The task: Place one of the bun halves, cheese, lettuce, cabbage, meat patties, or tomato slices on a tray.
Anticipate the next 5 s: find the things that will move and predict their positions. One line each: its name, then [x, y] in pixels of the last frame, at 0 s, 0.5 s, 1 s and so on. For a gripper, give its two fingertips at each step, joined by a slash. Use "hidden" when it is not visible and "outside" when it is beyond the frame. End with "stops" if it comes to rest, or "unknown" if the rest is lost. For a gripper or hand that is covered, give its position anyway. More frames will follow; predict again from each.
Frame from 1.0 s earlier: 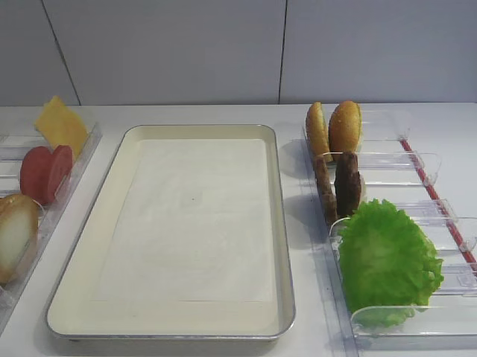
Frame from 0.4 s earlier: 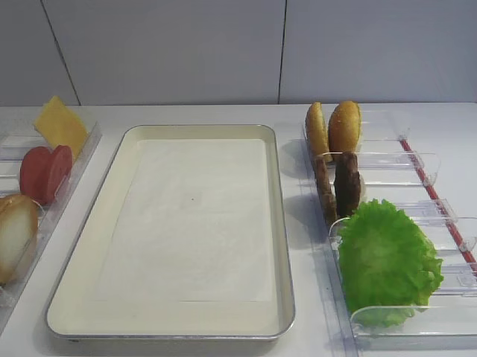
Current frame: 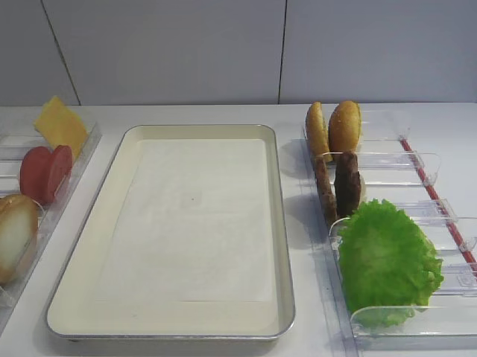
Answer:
toasted bun half: [10, 239] [10, 239] [10, 239] [10, 239] [10, 239] [10, 239] [10, 238] [9, 236] [8, 227] [63, 199] [145, 208]
robot's left gripper: outside outside outside outside outside/[13, 220] outside/[14, 219] outside/[17, 228] outside/[5, 231] outside [22, 191]/[35, 189] [124, 198]/[135, 196]

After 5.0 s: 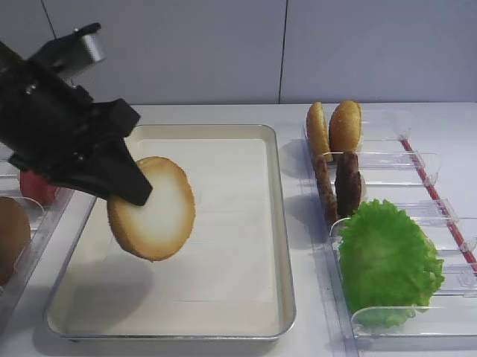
toasted bun half: [151, 209] [193, 231] [197, 243] [194, 246] [190, 249] stops
robot's left gripper: [133, 199]/[144, 196] [178, 234]/[187, 232] [181, 233]/[191, 230] [153, 228]/[178, 225] [134, 200]/[163, 195] [36, 162]/[67, 164] outside outside outside stops

